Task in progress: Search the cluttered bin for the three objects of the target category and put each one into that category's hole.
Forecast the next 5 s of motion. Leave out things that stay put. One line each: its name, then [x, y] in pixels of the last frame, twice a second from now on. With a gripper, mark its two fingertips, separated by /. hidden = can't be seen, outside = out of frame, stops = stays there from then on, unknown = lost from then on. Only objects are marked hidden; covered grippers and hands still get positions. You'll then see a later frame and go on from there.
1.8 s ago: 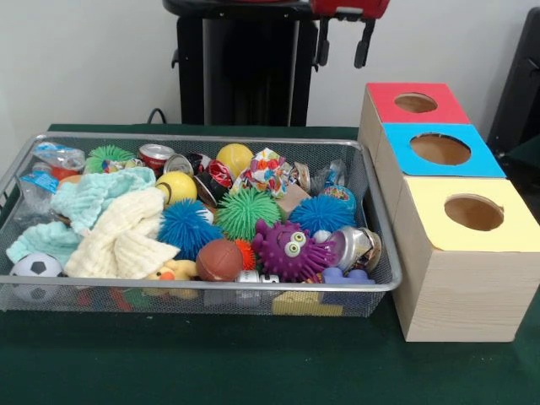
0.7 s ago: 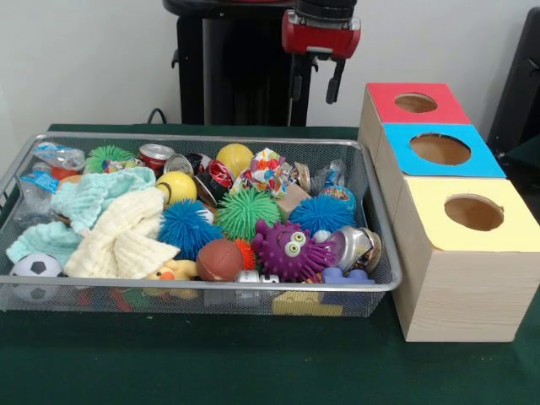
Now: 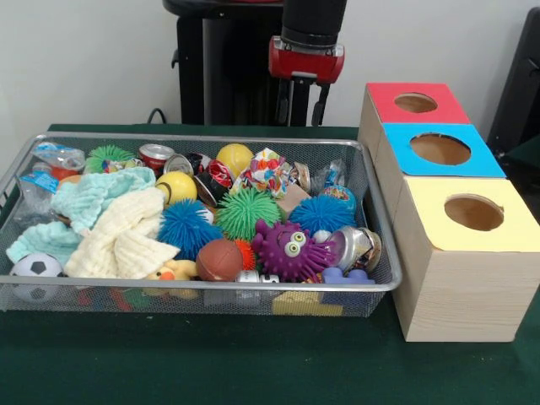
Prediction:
gripper: [307, 126]/[282, 123] [304, 138]/[279, 136] [300, 140]/[275, 138] [300, 141]/[275, 139] [299, 143]/[275, 142] [291, 167]/[267, 166] [289, 180]/[265, 179] [286, 180]/[262, 178] [278, 175]/[253, 173] stops

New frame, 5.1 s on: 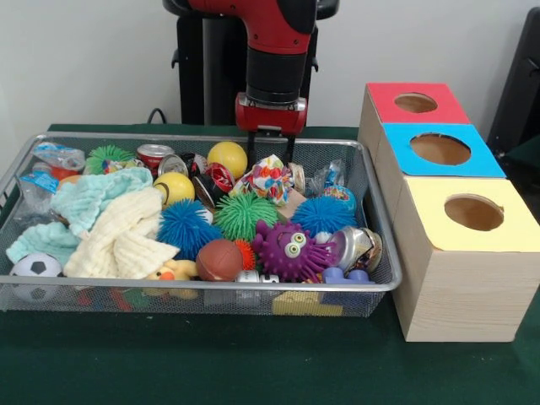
crumpled colorful paper: [264, 181] [265, 179] [265, 179] [266, 181] [267, 183] [267, 184] [267, 185] [267, 187] [267, 191] [267, 195] [267, 196]
crushed silver can: [290, 177] [293, 178] [295, 177] [296, 176] [296, 175] [295, 173] [295, 171] [294, 169] [291, 169] [288, 168] [283, 166]
gripper: [277, 171]/[252, 169] [282, 169]/[257, 167] [289, 166]/[264, 164] [290, 162]/[265, 160] [290, 161]/[264, 159] [290, 158]/[263, 156] [289, 156]/[263, 154] [288, 156]/[261, 154] [286, 161]/[259, 159] [285, 166]/[257, 164] [284, 176]/[256, 174]

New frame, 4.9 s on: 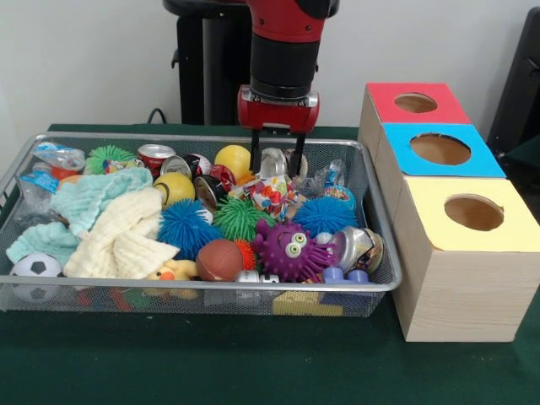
gripper: [284, 175]/[256, 173] [285, 180]/[257, 177] [285, 180]/[257, 178] [288, 186]/[259, 183] [293, 189]/[264, 186] [292, 188]/[263, 185] [292, 188]/[263, 185] [292, 188]/[263, 185] [292, 189]/[264, 185] [276, 188]/[276, 188] [278, 189]/[278, 189]

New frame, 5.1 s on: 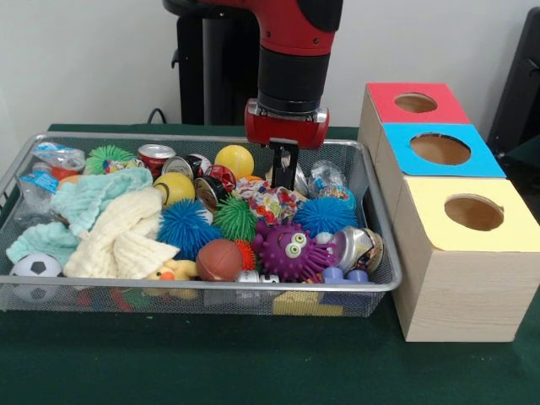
crumpled colorful paper: [272, 202] [272, 199] [272, 199] [272, 199] [272, 199] [272, 200] [272, 201] [272, 202] [273, 202] [275, 198] [287, 191]
gripper: [278, 190]/[278, 190] [277, 179]/[277, 179] [292, 178]/[260, 174] [291, 178]/[259, 174] [288, 181]/[257, 177] [286, 189]/[255, 185] [286, 201]/[256, 196] [285, 209]/[259, 205] [272, 207]/[272, 207] [272, 205]/[272, 205] [290, 187]/[290, 187]

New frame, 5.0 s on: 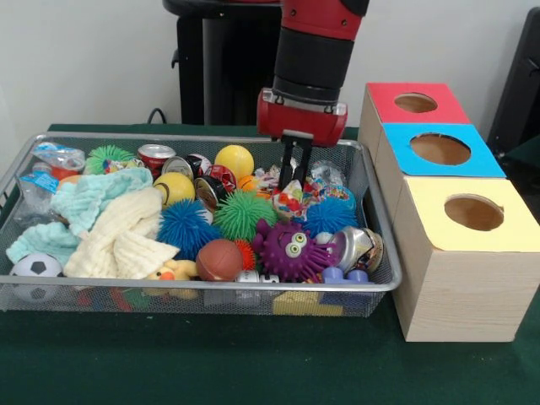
crumpled colorful paper: [287, 191] [312, 175] [322, 173] [334, 173] [350, 174] [364, 170] [382, 163] [411, 160] [422, 155] [427, 147] [455, 138]
gripper: [288, 189]/[288, 189] [309, 172]/[309, 172] [321, 168]/[321, 168] [331, 169]/[331, 169] [348, 168]/[348, 168] [359, 166]/[359, 166] [381, 160]/[381, 160] [423, 161]/[423, 161] [435, 156]/[435, 156] [433, 147]/[433, 147] [463, 130]/[463, 130]

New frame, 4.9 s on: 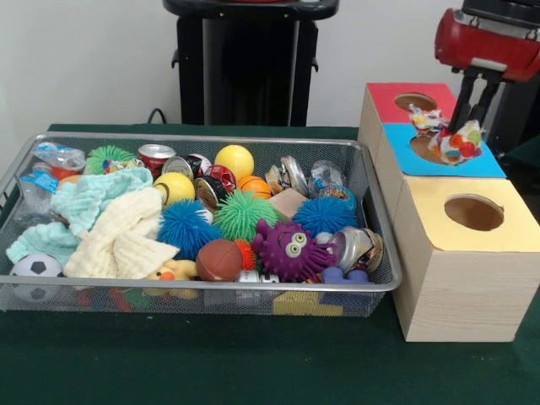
crumpled colorful paper: [448, 138] [482, 141] [496, 142] [483, 146] [462, 154] [449, 170] [451, 180] [469, 190] [479, 197] [478, 202] [468, 214]
gripper: [455, 132]/[455, 132] [495, 131]/[495, 131] [507, 135]/[507, 135] [489, 138]/[489, 138] [463, 147]/[463, 147] [451, 168]/[451, 168] [454, 178]/[454, 178] [477, 185]/[477, 185] [487, 192]/[487, 192] [488, 198]/[488, 198] [481, 215]/[481, 215]

